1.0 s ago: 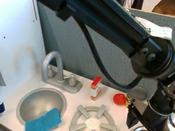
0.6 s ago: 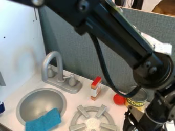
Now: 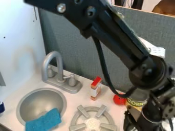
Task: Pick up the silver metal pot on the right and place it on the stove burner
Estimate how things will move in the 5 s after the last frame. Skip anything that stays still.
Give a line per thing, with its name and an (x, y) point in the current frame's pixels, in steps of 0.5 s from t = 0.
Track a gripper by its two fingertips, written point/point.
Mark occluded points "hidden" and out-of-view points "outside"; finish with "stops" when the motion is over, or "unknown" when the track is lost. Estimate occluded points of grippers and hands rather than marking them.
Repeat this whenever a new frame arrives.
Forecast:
silver metal pot lid: (147, 130) (147, 130) hidden hidden hidden hidden (140, 129) (111, 120) (91, 118) (86, 119) (92, 121)
black robot gripper: outside outside outside outside outside outside outside (107, 125)/(112, 128) (86, 120)/(92, 124) (82, 120)/(87, 124) (88, 123)/(92, 126)

